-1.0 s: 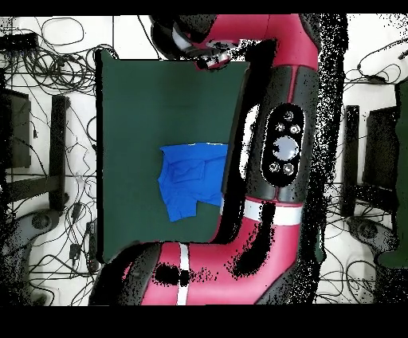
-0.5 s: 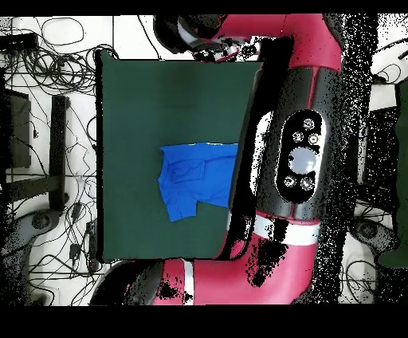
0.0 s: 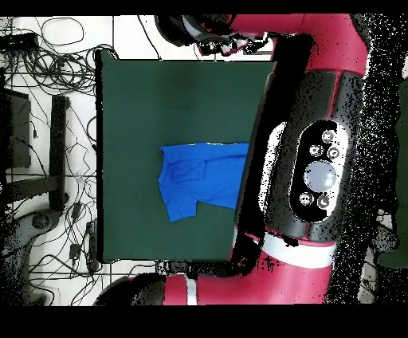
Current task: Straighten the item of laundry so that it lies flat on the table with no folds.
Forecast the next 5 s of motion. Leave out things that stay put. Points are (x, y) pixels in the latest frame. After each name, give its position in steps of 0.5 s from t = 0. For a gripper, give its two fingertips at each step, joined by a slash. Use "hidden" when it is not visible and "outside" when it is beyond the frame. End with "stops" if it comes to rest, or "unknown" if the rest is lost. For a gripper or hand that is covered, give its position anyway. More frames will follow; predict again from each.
gripper: (229, 21)/(235, 41) (230, 16)/(237, 37) (227, 20)/(234, 40) (225, 26)/(232, 45) (224, 29)/(231, 48) (224, 31)/(231, 50) (222, 40)/(228, 58) (220, 48)/(226, 64) (218, 57)/(224, 73) (216, 63)/(222, 78) (213, 70)/(219, 85)

